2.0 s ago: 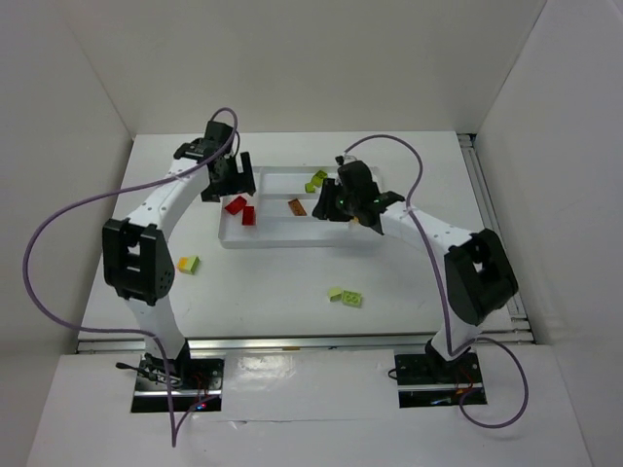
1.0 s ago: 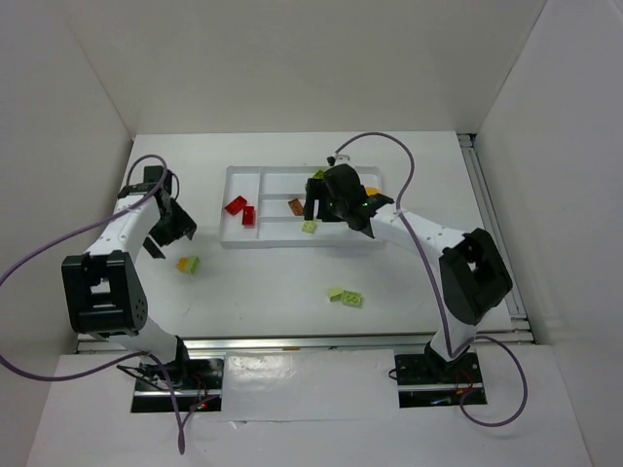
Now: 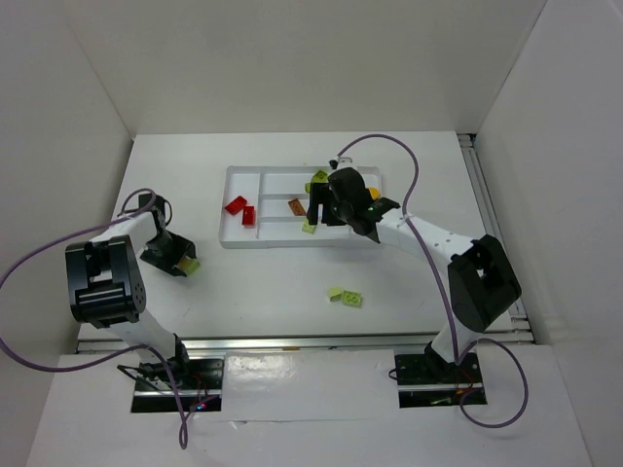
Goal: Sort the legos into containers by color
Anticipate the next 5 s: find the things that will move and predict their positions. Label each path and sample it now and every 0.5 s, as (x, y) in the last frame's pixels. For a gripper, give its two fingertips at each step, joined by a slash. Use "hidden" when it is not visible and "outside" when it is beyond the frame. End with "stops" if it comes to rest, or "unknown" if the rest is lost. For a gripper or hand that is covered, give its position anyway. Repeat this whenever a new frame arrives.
small yellow lego brick: (183, 264) (183, 264) (183, 263) (185, 261) (206, 241) (255, 205) (294, 201) (297, 199) (300, 197) (291, 193) (299, 193)
light green rectangular lego brick: (192, 265) (192, 265) (192, 264) (193, 264) (216, 245) (264, 208) (301, 204) (305, 204) (310, 213) hidden hidden
robot's left gripper: (184, 275)/(193, 260) (183, 274)/(195, 255) (178, 274)/(193, 252) (180, 268)/(189, 255) (187, 256)/(193, 248) (269, 196)/(277, 191) (297, 198)/(305, 194) (298, 196)/(306, 192) (297, 196)/(305, 192) (285, 193)/(293, 188) (293, 190)/(301, 186)
robot's right gripper: (308, 215)/(333, 214) (307, 218)/(332, 217) (307, 219)/(331, 218) (306, 220)/(330, 219) (306, 222)/(330, 220) (295, 217)/(314, 213) (296, 207)/(313, 207) (302, 204)/(310, 205) (310, 214)/(318, 215) (319, 216)/(329, 217) (322, 222)/(332, 224)

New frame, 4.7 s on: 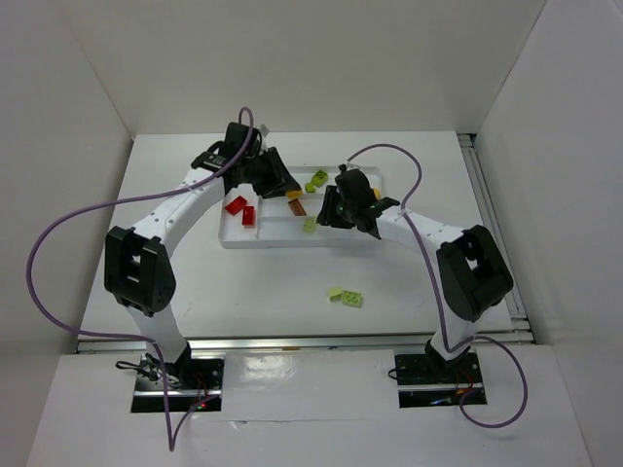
small yellow lego brick: (293, 194) (304, 192) (320, 192) (360, 207) (371, 224) (376, 232) (376, 232) (376, 232) (376, 232) (376, 232) hidden
robot's left gripper: (289, 192)/(297, 188) (297, 190)/(305, 186) (316, 191)/(324, 188) (357, 208)/(366, 206) (358, 214)/(375, 210) (341, 213)/(365, 210) (254, 184)/(280, 177) (251, 194)/(277, 187) (252, 194)/(278, 188) (252, 194)/(278, 188) (247, 192)/(273, 185)
robot's right gripper: (319, 219)/(329, 221) (322, 223)/(334, 225) (351, 200)/(377, 206) (406, 203)/(433, 218) (418, 200)/(445, 218) (401, 212)/(428, 226) (329, 285)/(357, 279) (321, 294)/(346, 285) (324, 294)/(344, 287) (328, 294)/(340, 289) (317, 240)/(329, 237)

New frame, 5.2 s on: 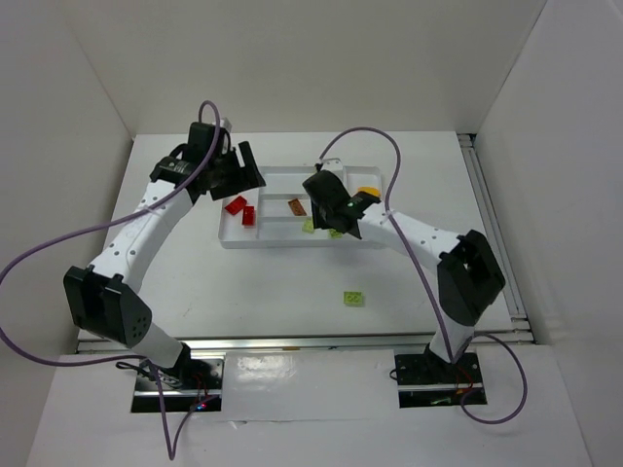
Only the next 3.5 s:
light green studded lego brick: (352, 299) (352, 299) (352, 299) (352, 299) (352, 299) hidden hidden (282, 231)
robot's left gripper: (238, 191)/(264, 183) (233, 193)/(259, 184) (233, 193)/(259, 184) (234, 193)/(260, 184) (234, 193)/(260, 184) (234, 193)/(260, 184) (224, 191)/(250, 181) (218, 193)/(244, 182)
robot's right gripper: (320, 219)/(331, 217) (308, 218)/(329, 215) (338, 247)/(365, 245) (336, 295)/(367, 292) (339, 300)/(361, 298) (326, 269)/(343, 267) (287, 223)/(304, 220) (277, 221)/(306, 216)

